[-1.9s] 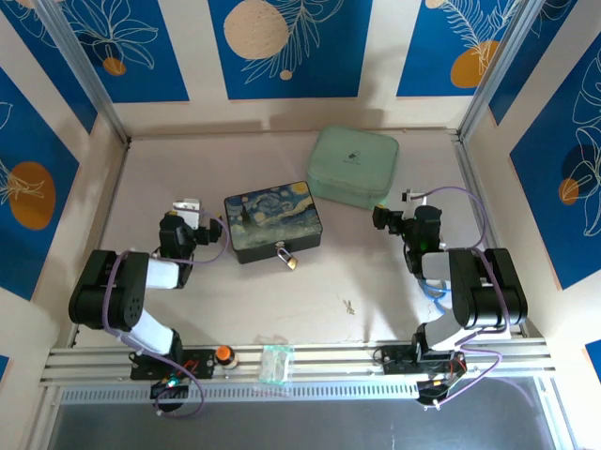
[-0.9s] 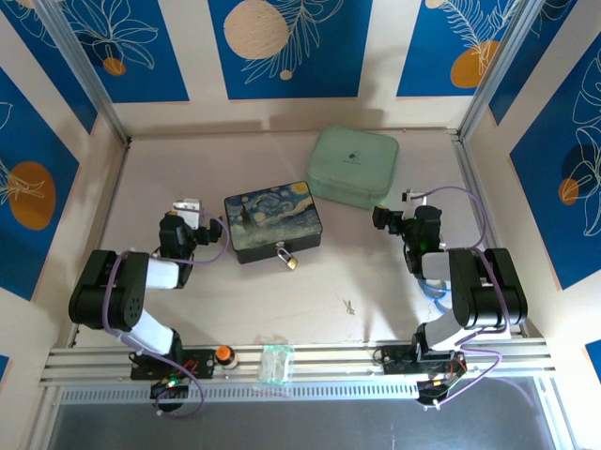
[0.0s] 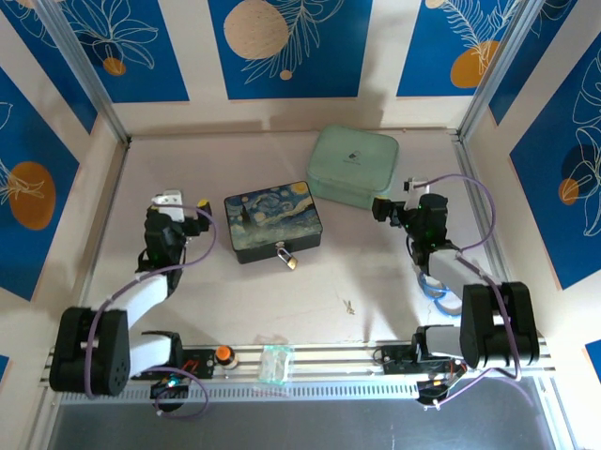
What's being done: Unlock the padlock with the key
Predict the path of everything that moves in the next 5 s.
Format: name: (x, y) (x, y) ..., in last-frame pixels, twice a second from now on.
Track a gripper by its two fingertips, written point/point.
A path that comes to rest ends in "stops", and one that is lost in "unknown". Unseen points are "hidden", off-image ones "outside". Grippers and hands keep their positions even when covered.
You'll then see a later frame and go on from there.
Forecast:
small metal key: (349, 307) (349, 307) (349, 307) hidden hidden hidden hidden (331, 302) (318, 292) (308, 286) (308, 286)
robot's left gripper: (166, 204)/(200, 202) (193, 212)/(216, 203) (245, 253)/(271, 250) (269, 273)/(299, 273) (271, 270)/(300, 270) (268, 273)/(298, 271) (277, 274)/(301, 272) (294, 280)/(309, 274) (306, 286)/(310, 269) (309, 279)/(307, 265) (309, 275)/(307, 265)
robot's right gripper: (381, 199)/(412, 198) (383, 200)/(410, 207) (350, 265)/(372, 270) (348, 306)/(366, 304) (351, 308)/(363, 306) (352, 308)/(354, 307) (345, 305)/(345, 305) (338, 299)/(338, 299) (314, 275)/(314, 275) (309, 279)/(309, 279) (307, 279)/(307, 279)

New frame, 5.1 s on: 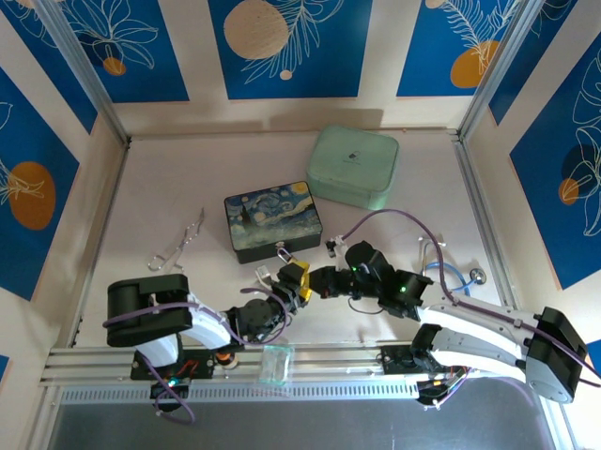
small metal key: (308, 286) (306, 283) (305, 283) (307, 282) (309, 280) (305, 267) (305, 260) (305, 257) (306, 253) (307, 254) (309, 260)
robot's left gripper: (310, 277)/(307, 264) (310, 279)/(305, 263) (306, 276)/(302, 263) (306, 273)/(303, 266) (304, 272)/(304, 272) (302, 269)/(302, 269) (297, 247)/(297, 247) (300, 248)/(300, 248) (303, 247)/(303, 247) (305, 247)/(305, 247) (284, 242)/(291, 236)
robot's right gripper: (307, 278)/(307, 278) (306, 275)/(306, 275) (303, 275)/(303, 275) (306, 276)/(306, 276) (309, 275)/(309, 275) (309, 267)/(324, 270) (306, 262)/(311, 264) (306, 256)/(308, 257) (306, 255)/(307, 256) (308, 257)/(308, 257) (317, 259)/(317, 259)

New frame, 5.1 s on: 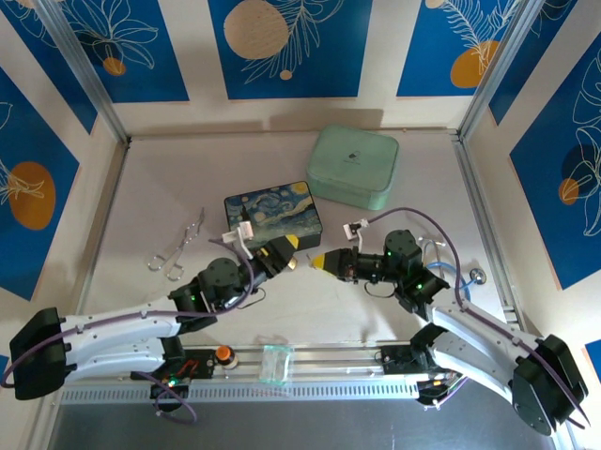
small metal key: (310, 261) (300, 260) (292, 254) (286, 249) (280, 244) (279, 244) (278, 244) (300, 248) (322, 255) (327, 265) (328, 267)
robot's left gripper: (286, 244)/(295, 239) (299, 255)/(301, 255) (290, 251)/(291, 251) (276, 240)/(276, 240) (275, 236)/(275, 236) (274, 237)/(274, 237) (273, 237)/(273, 237) (265, 244)/(270, 234) (262, 263)/(282, 255) (276, 258)/(296, 252) (276, 264)/(294, 255)
robot's right gripper: (314, 261)/(314, 261) (302, 266)/(302, 266) (296, 258)/(302, 264) (287, 252)/(291, 258) (282, 247)/(284, 253) (280, 248)/(280, 251) (281, 248)/(281, 248) (291, 250)/(291, 250) (330, 257)/(330, 257) (331, 266)/(331, 266) (332, 267)/(332, 267)

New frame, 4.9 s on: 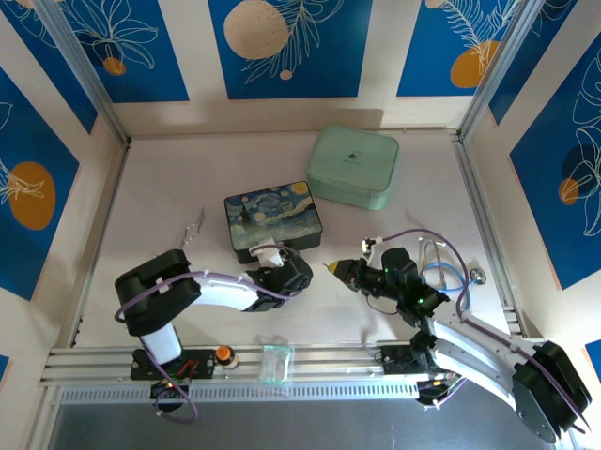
small metal key: (328, 266) (328, 268) (320, 269) (310, 267) (301, 269) (299, 268) (298, 265) (298, 262) (299, 260) stops
robot's left gripper: (276, 264)/(293, 256) (281, 259)/(291, 254) (292, 258)/(295, 256) (289, 263)/(292, 261) (287, 262)/(288, 260) (285, 260)/(286, 259) (284, 257)/(285, 255) (285, 251)/(286, 249) (285, 250)/(286, 247) stops
robot's right gripper: (332, 267)/(332, 267) (332, 269)/(332, 269) (326, 272)/(326, 272) (313, 267)/(313, 267) (305, 270)/(305, 270) (303, 267)/(303, 267) (304, 272)/(304, 272) (302, 261)/(302, 261) (304, 260)/(304, 260) stops

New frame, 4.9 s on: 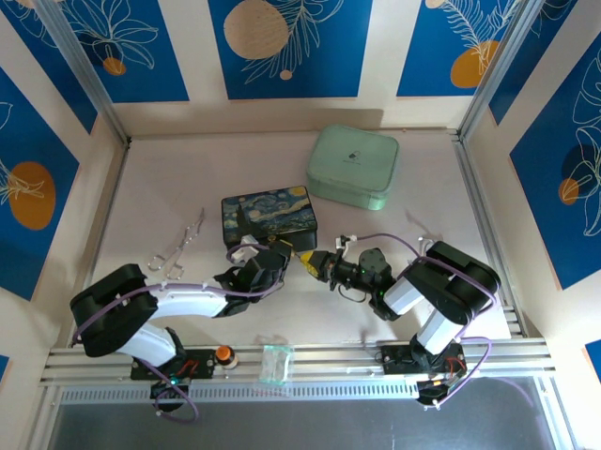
small metal key: (299, 256) (298, 254) (297, 254) (298, 259) (299, 264) (298, 268) (298, 271) (296, 276) (293, 281) (291, 282) (289, 284)
brass padlock: (285, 248) (285, 247) (286, 248) (287, 253) (288, 258) (288, 261) (288, 264) (287, 267) (284, 271) (282, 273) (280, 274)
Starry Night tin box: (269, 223) (269, 222) (273, 222) (276, 225) (278, 228) (278, 229) (279, 230) (282, 233) stops
robot's left gripper: (288, 248)/(288, 246) (287, 247)/(288, 245) (291, 249)/(292, 247) (292, 253)/(293, 251) (291, 258)/(292, 256) (289, 260)/(290, 257) (291, 264)/(292, 262) (295, 272)/(297, 270) (291, 275)/(293, 273) (286, 276)/(288, 274) (285, 276)/(286, 275)
robot's right gripper: (303, 257)/(303, 257) (303, 255)/(303, 255) (300, 254)/(300, 254) (301, 257)/(302, 261) (305, 264)/(305, 264) (302, 265)/(302, 265) (313, 271)/(318, 271) (311, 288)/(323, 277) (300, 292)/(307, 282) (295, 284)/(296, 282) (294, 285)/(294, 285)

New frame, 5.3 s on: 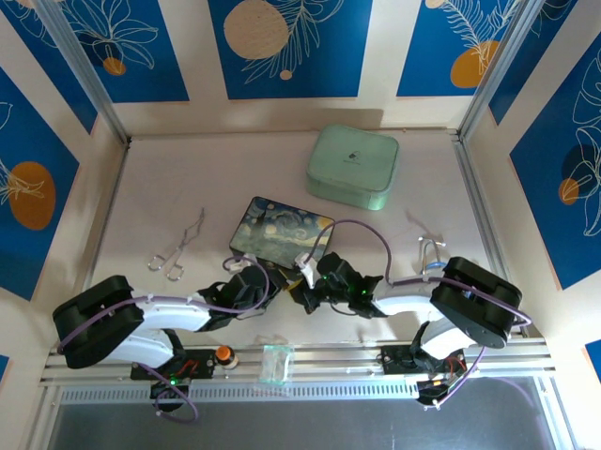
small metal key: (287, 285) (284, 287) (283, 290) (281, 293) (277, 296) hidden hidden hidden hidden hidden hidden
Starry Night tin box: (281, 238) (278, 237) (275, 237) (271, 238) (267, 237) (264, 237) stops
robot's left gripper: (283, 279)/(284, 277) (281, 280)/(283, 279) (278, 281)/(280, 280) (275, 282)/(277, 281) (269, 283)/(272, 281) (262, 282)/(269, 280) (256, 285)/(264, 284) (251, 290)/(263, 290) (251, 290)/(258, 290) (252, 290)/(267, 292) (242, 285)/(261, 288)
robot's right gripper: (291, 289)/(291, 289) (289, 291)/(289, 291) (291, 294)/(303, 286) (302, 277)/(317, 272) stops

